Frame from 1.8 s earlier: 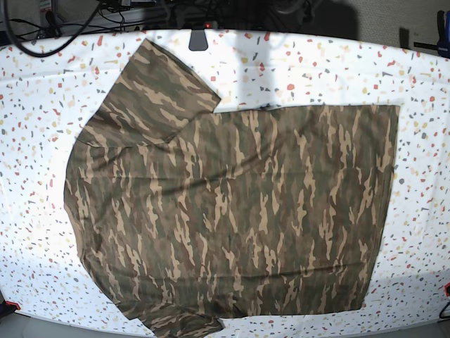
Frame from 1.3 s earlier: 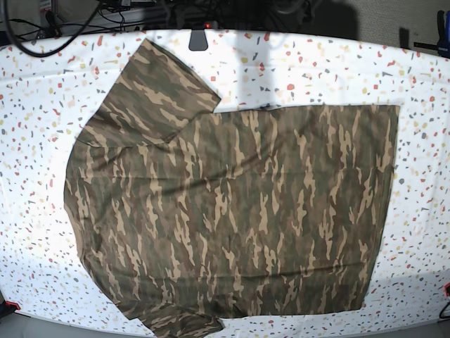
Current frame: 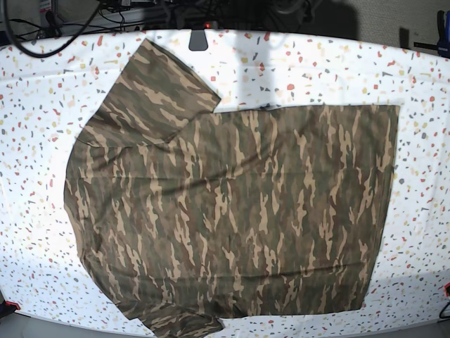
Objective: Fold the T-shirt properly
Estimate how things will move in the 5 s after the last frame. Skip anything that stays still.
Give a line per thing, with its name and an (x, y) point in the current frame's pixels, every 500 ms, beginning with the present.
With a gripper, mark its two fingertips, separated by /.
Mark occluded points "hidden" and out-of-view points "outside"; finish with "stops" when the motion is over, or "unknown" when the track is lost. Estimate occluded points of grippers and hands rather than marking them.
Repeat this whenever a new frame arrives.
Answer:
robot's left gripper: outside (321, 62)/(305, 63) (331, 60)/(313, 61) (330, 74)/(312, 75) (293, 74)/(275, 70) (293, 62)/(275, 58) (321, 34)/(303, 33) outside outside outside outside
robot's right gripper: (215, 9)/(204, 8) (212, 24)/(201, 22) (193, 50)/(182, 48) (187, 50)/(176, 48) (187, 50)/(176, 48) (172, 51)/(161, 49) (143, 52)/(132, 51) (147, 28)/(136, 29) (159, 20)/(148, 22) stops

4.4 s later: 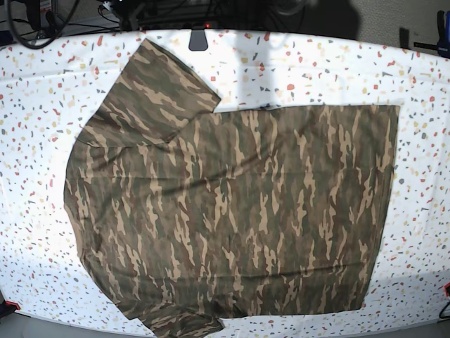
robot's left gripper: outside outside outside outside outside outside (371, 8)/(350, 6) (391, 26)/(368, 26) (391, 47)/(369, 48) (381, 81)/(359, 77) (390, 103)/(366, 100)
robot's right gripper: (159, 19)/(148, 22) (161, 22)/(151, 24) outside outside outside (123, 1)/(110, 11) (126, 42)/(111, 53) (69, 107)/(55, 109) outside (22, 124)/(6, 127) (31, 125)/(18, 139)

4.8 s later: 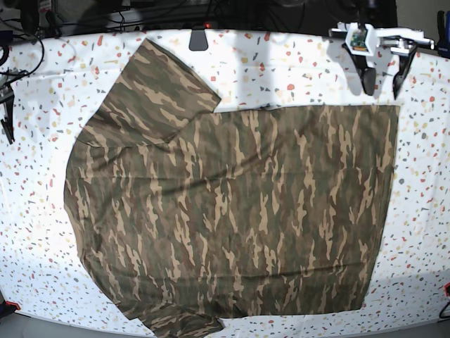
robot's left gripper: (390, 98)/(366, 95) (376, 100)/(358, 89) (379, 117)/(366, 101) (391, 114)/(382, 98) (380, 107)/(380, 106) (373, 104)/(373, 103) stops
robot's right gripper: (20, 137)/(5, 147) (53, 65)/(48, 81) (75, 69)/(67, 85) (78, 67)/(69, 84) (99, 65)/(86, 83) (101, 44)/(91, 71) (146, 32)/(139, 59) (157, 32)/(149, 57) (164, 34)/(153, 59) (172, 30)/(162, 56) (186, 30)/(174, 56)

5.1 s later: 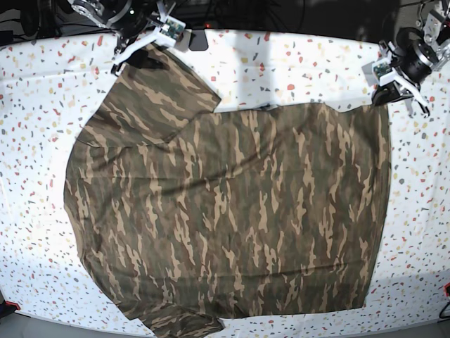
robot's right gripper: (184, 33)/(172, 59) (177, 37)/(164, 62) (169, 41)/(155, 65) (153, 47)/(138, 70) (119, 63)/(116, 67) (107, 68)/(106, 68) (107, 68)/(103, 74) (119, 50)/(109, 73) (113, 66)/(100, 90) (124, 66)/(121, 72) (121, 71)/(121, 72)

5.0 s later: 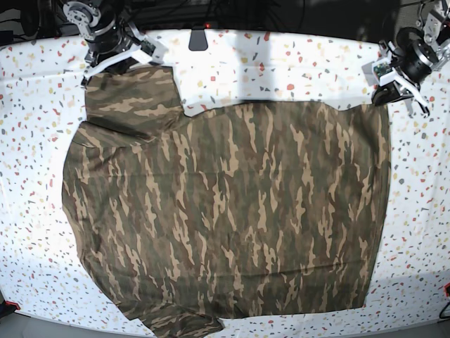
camouflage T-shirt: (220, 200) (220, 201) (219, 202) (219, 203) (219, 203) (219, 204) (219, 205) (221, 214) (221, 226) (221, 235) (221, 241)
robot's left gripper: (373, 104)/(372, 103) (379, 115)/(379, 115) (383, 134)/(382, 134) (384, 135)/(384, 134) (385, 136)/(384, 135) (385, 136)/(384, 135) (385, 136)/(384, 135) (377, 165)/(376, 164) (369, 203)/(368, 203) (373, 215)/(372, 215) (369, 226)/(368, 225)
robot's right gripper: (121, 71)/(121, 72) (105, 95)/(105, 95) (102, 118)/(102, 119) (114, 50)/(106, 70) (131, 56)/(122, 78) (116, 73)/(112, 86) (110, 92)/(109, 93) (114, 141)/(114, 142) (123, 191)/(122, 191) (120, 221)/(119, 221) (118, 247)/(117, 248)

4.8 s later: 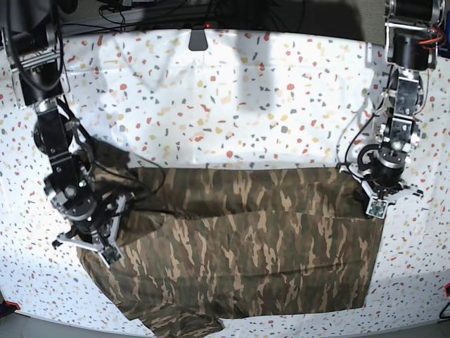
robot's left gripper: (369, 218)/(368, 218) (369, 225)/(368, 225) (369, 224)/(368, 224) (369, 224)/(368, 224) (377, 227)/(376, 227) (391, 231)/(372, 223) (393, 224)/(374, 216) (394, 221)/(375, 213) (394, 221)/(375, 214) (394, 222)/(374, 214) (394, 216)/(373, 212)
robot's right gripper: (117, 241)/(116, 242) (128, 256)/(128, 257) (158, 263)/(158, 264) (138, 252)/(138, 253) (141, 255)/(140, 256) (140, 254)/(139, 255) (159, 265)/(148, 281) (141, 269)/(124, 287) (158, 215)/(143, 237) (205, 254)/(186, 272) (217, 271)/(195, 287)

